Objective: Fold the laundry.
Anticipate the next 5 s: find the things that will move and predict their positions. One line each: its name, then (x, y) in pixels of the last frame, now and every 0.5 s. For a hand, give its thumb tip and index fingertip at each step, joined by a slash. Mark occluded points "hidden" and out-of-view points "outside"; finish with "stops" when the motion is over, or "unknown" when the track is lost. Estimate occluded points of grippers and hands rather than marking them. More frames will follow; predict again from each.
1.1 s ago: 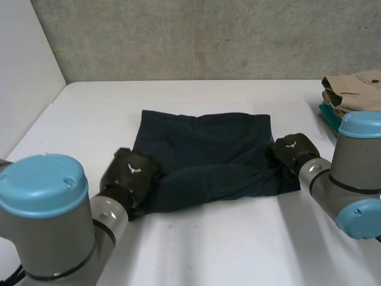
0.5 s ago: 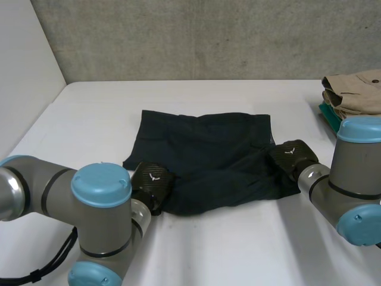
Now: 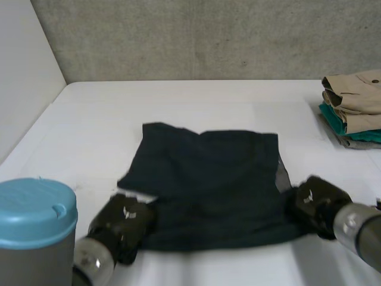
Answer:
dark navy shorts: (207, 189) (211, 176) (207, 166) (204, 160) (204, 160) (213, 163) (238, 170) (226, 173) (215, 176) (207, 178) (203, 178)
left robot hand: (151, 225)/(155, 210) (149, 155)/(151, 137) (146, 137)/(151, 110) (149, 133)/(156, 99) (142, 130)/(148, 93) (127, 122)/(134, 81) (139, 145)/(151, 94) (154, 165)/(164, 119) (169, 185)/(178, 145) (179, 191)/(189, 148) (183, 164)/(208, 101)
right robot hand: (293, 213)/(290, 198) (279, 152)/(271, 137) (279, 136)/(266, 102) (278, 152)/(261, 108) (277, 192)/(258, 148) (287, 182)/(272, 146) (316, 155)/(308, 139) (289, 168)/(280, 142) (263, 180)/(253, 145) (249, 188)/(233, 145) (243, 187)/(216, 138)

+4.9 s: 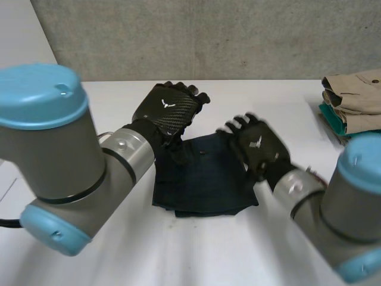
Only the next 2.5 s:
dark navy shorts: (204, 178) (199, 178) (222, 119) (244, 60) (295, 69) (346, 78)
left robot hand: (182, 162)/(207, 99) (186, 172)/(215, 108) (190, 158)/(215, 88) (193, 145)/(214, 69) (204, 159)/(234, 87) (216, 172)/(253, 104)
right robot hand: (248, 180)/(219, 132) (226, 213)/(201, 165) (242, 142)/(224, 101) (257, 70)/(247, 37) outside outside

